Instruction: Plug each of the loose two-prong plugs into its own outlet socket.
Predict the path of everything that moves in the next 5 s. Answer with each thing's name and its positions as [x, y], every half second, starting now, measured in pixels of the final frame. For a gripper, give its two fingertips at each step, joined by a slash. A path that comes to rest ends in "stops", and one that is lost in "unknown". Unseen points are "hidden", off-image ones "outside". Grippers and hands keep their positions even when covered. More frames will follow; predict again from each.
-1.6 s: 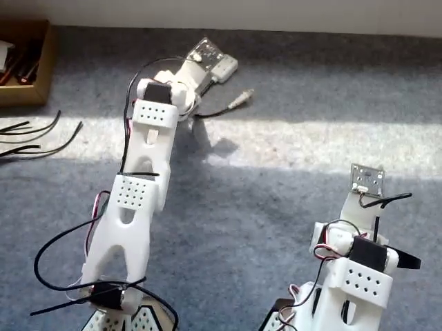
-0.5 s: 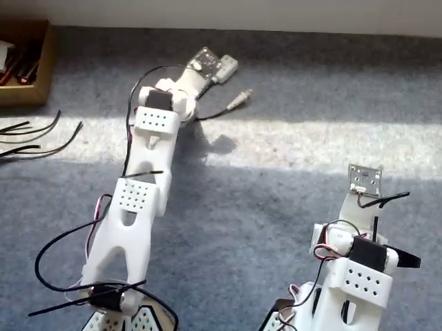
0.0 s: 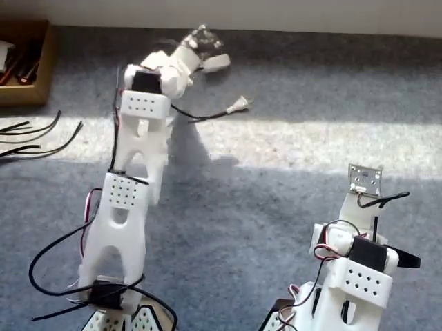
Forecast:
white outlet socket with black cord: [213, 64] [195, 66] [178, 68] [177, 67] [173, 62] [138, 69] [196, 153] [223, 197] [207, 197] [198, 197] [196, 197]
left gripper: [166, 78]/[171, 83] [145, 76]/[159, 84] [125, 75]/[147, 85] [109, 89]/[124, 101] [128, 84]/[134, 90] [97, 59]/[103, 63] [155, 125]/[161, 131] [170, 173]/[175, 179] [146, 191]/[151, 197] [120, 191]/[143, 208] [125, 185]/[159, 206]
right gripper: [346, 233]/[353, 234] [346, 233]/[353, 234] [346, 233]/[353, 234] [346, 233]/[353, 234] [346, 233]/[353, 234] [346, 233]/[353, 235] [351, 235]/[358, 237] stops

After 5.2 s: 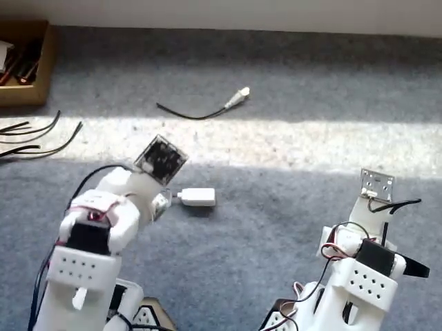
white outlet socket with black cord: [196, 197] [196, 197] [196, 196] [194, 189] [194, 186] [200, 198] [205, 214] [208, 218] stops
left gripper: [133, 183]/[168, 203] [162, 164]/[177, 188] [173, 176]/[183, 200] [170, 157]/[182, 180] [169, 146]/[182, 168] [177, 165]/[187, 188] [191, 179]/[198, 202] [184, 150]/[197, 171] [165, 104]/[184, 122] [168, 104]/[185, 120] [172, 106]/[187, 121]

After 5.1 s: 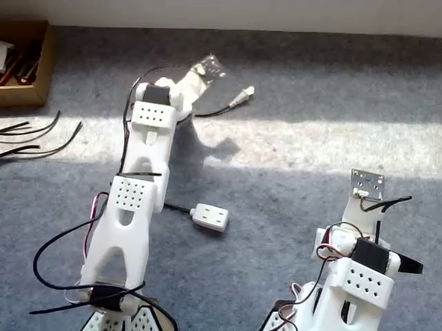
white two-prong plug with black cord: [240, 99] [241, 100] [241, 100] [241, 100] [242, 109] [241, 110] [236, 111] [227, 113] [235, 133] [278, 193] [291, 216]
left gripper: [173, 106]/[188, 121] [178, 110]/[188, 126] [175, 106]/[190, 123] [188, 108]/[193, 127] [192, 115]/[196, 135] [211, 110]/[223, 127] [219, 110]/[223, 120] [217, 111]/[220, 118] [227, 130]/[230, 137] [270, 188]/[270, 196] [278, 203]/[279, 216]
right gripper: [349, 236]/[356, 238] [349, 236]/[356, 238] [349, 236]/[356, 238] [349, 236]/[356, 238] [349, 236]/[356, 238] [349, 236]/[356, 238] [349, 236]/[356, 238] [349, 236]/[356, 238] [349, 236]/[356, 238] [372, 254]/[378, 257] [390, 273]/[396, 278]

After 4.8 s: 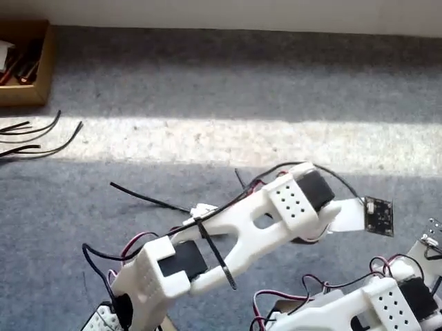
white two-prong plug with black cord: [294, 217] [286, 215] [282, 214] stops
left gripper: [286, 212]/[285, 220] [266, 190]/[270, 209] [210, 151]/[223, 174] [112, 152]/[140, 167] [88, 195]/[113, 204] [99, 215]/[119, 223] [104, 220]/[122, 227] [104, 221]/[123, 228] [104, 221]/[123, 228] [107, 222]/[125, 229] [108, 222]/[127, 230]
right gripper: [390, 274]/[396, 278] [389, 273]/[396, 277] [379, 256]/[387, 259] [336, 210]/[354, 203] [300, 216]/[320, 198] [293, 231]/[306, 208] [290, 230]/[296, 205] [287, 232]/[284, 205] [285, 239]/[281, 207] [281, 230]/[279, 208] [279, 221]/[277, 210]

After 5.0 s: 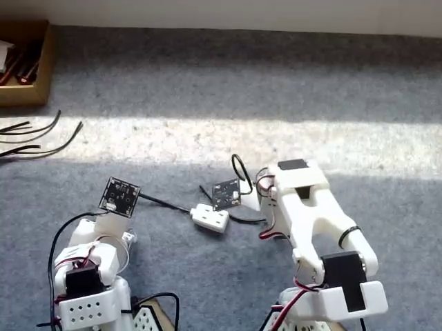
white two-prong plug with black cord: [282, 214] [282, 216] [283, 219] [283, 218] [279, 204] [280, 179] [222, 155] [209, 168] hidden hidden hidden
left gripper: [108, 222]/[127, 230] [109, 222]/[127, 230] [109, 222]/[128, 230] [109, 221]/[128, 229] [106, 218]/[126, 225] [95, 199]/[125, 206] [69, 165]/[129, 165] [106, 166]/[177, 194] [114, 166]/[182, 196] [122, 165]/[188, 197] [123, 167]/[187, 198]
right gripper: [279, 221]/[277, 210] [280, 223]/[278, 212] [281, 225]/[280, 214] [282, 223]/[281, 213] [278, 209]/[282, 200] [276, 184]/[283, 177] [218, 161]/[227, 160] [206, 174]/[215, 171] [207, 181]/[216, 178] [208, 189]/[217, 185] [210, 196]/[219, 192]

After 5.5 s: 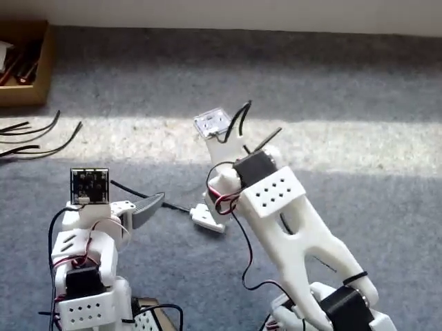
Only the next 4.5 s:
right gripper: [219, 205]/[228, 201] [215, 205]/[225, 204] [216, 204]/[226, 205] [229, 203]/[239, 205] [218, 205]/[228, 208] [222, 207]/[232, 209] [224, 208]/[234, 211] [215, 211]/[224, 213] [210, 215]/[220, 217] [208, 216]/[217, 219]

